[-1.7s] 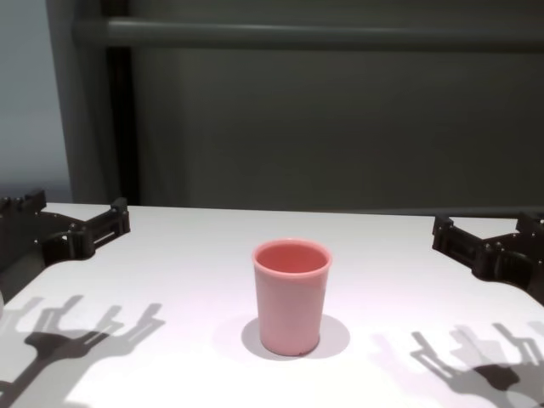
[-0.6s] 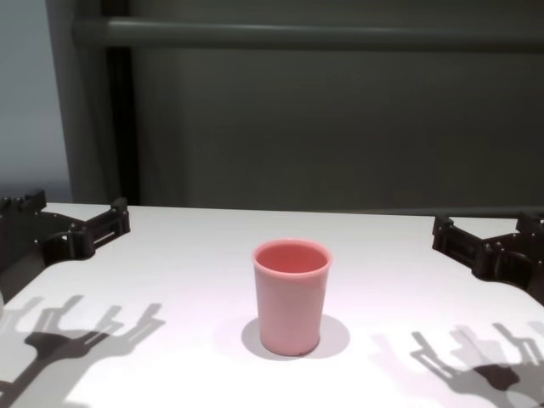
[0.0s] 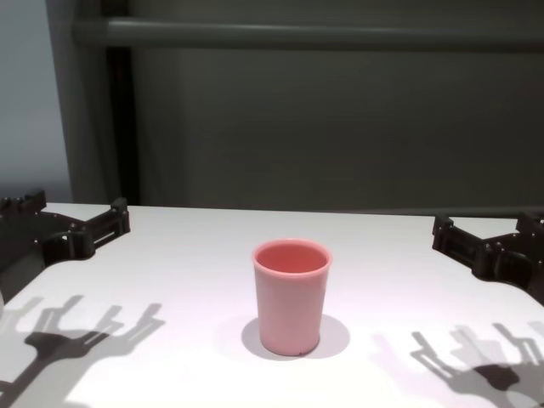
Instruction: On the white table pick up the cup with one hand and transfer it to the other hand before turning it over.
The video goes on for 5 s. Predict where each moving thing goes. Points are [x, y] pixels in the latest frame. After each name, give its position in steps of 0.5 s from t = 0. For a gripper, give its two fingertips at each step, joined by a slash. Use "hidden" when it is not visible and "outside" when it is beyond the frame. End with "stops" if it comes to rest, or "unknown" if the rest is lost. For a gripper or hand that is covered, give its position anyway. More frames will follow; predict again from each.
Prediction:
robot's left gripper: [41, 191]/[117, 198] [41, 191]/[117, 198] [41, 191]/[117, 198] [41, 191]/[117, 198] [41, 191]/[117, 198] [42, 191]/[117, 199] [43, 185]/[118, 200] [55, 152]/[124, 187] [93, 114]/[145, 173] [131, 100]/[158, 176] [170, 104]/[174, 187]

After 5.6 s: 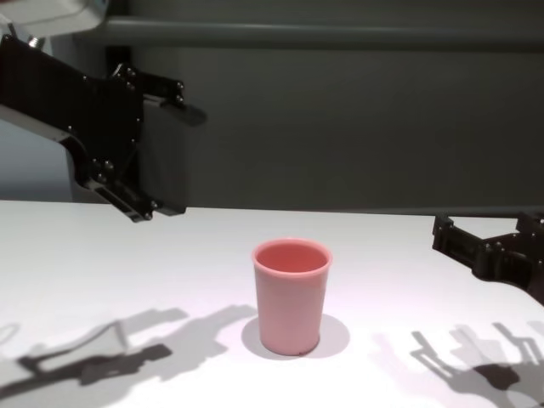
robot's left gripper: [212, 121]/[193, 205] [226, 153]/[188, 231] [250, 179]/[199, 250] [282, 186]/[220, 251] [304, 202]/[233, 260] [313, 219]/[238, 271] [317, 237]/[240, 284] [319, 248]/[243, 293] [317, 258]/[241, 302] [309, 270]/[232, 312] [308, 275]/[232, 318]

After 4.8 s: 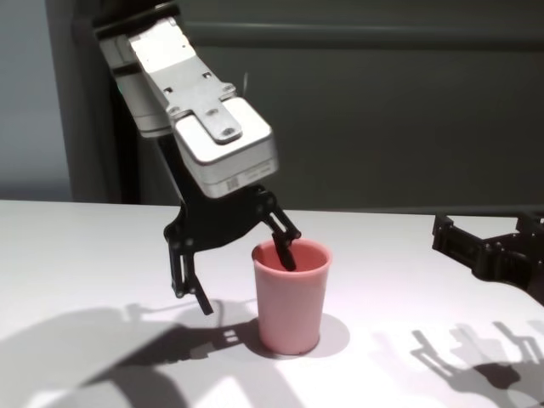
pink cup: [292, 296] [292, 296] [292, 296] [289, 295] [284, 292] [284, 286] [291, 263] [301, 219] [313, 164] [325, 109] [332, 78]
robot's left gripper: [307, 273]/[231, 315] [310, 279]/[235, 322] [307, 287]/[243, 324] [296, 292]/[255, 316] [282, 295]/[266, 305] [279, 298]/[273, 301] [288, 281]/[283, 286] [294, 242]/[290, 247] [306, 186]/[303, 192] [325, 119]/[325, 124] [333, 63]/[334, 67]

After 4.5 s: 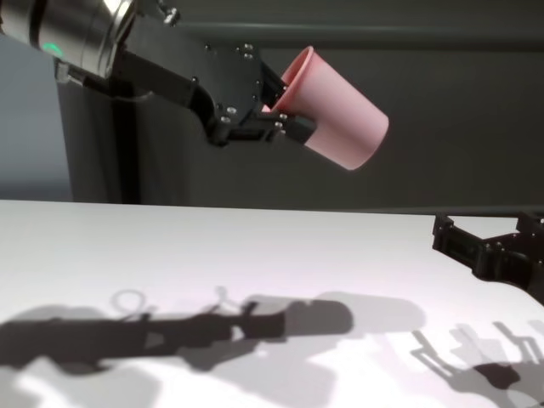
pink cup: [325, 109] [332, 78] [339, 47] [345, 20] [346, 9] [341, 6] [329, 0] stops
robot's left gripper: [325, 119]/[325, 124] [333, 63]/[334, 67] [335, 29]/[336, 32] [342, 9]/[344, 11] [343, 1]/[344, 3] outside outside outside stops
robot's right gripper: [445, 222]/[524, 220] [445, 222]/[524, 220] [445, 222]/[524, 220] [445, 222]/[524, 220] [445, 222]/[524, 220] [445, 222]/[524, 220] [445, 222]/[524, 220] [445, 222]/[524, 220] [445, 222]/[524, 220] [445, 222]/[524, 220] [461, 216]/[540, 221]

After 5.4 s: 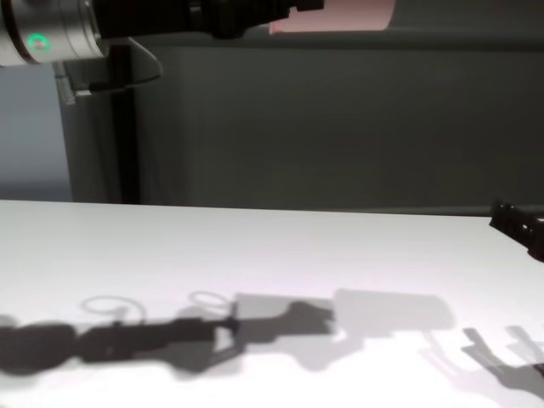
robot's right gripper: [504, 202]/outside outside outside outside outside outside outside outside outside/[521, 174] [519, 59]/[490, 149] [490, 21]/[461, 115]

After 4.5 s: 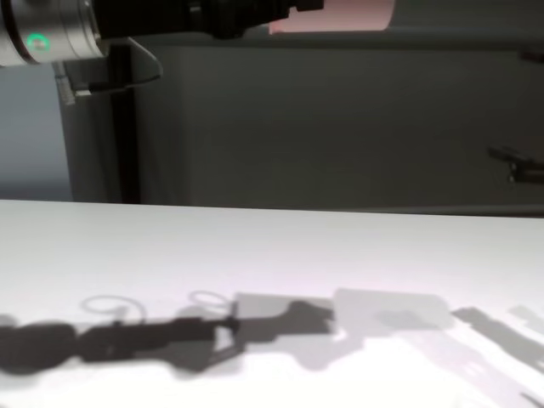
robot's right gripper: [519, 59]/[490, 149] [490, 21]/[461, 115] outside/[433, 93] outside/[403, 84] outside/[382, 77] outside/[383, 64] outside/[386, 52] outside/[374, 52] outside/[362, 51] outside/[352, 48] outside/[352, 49]

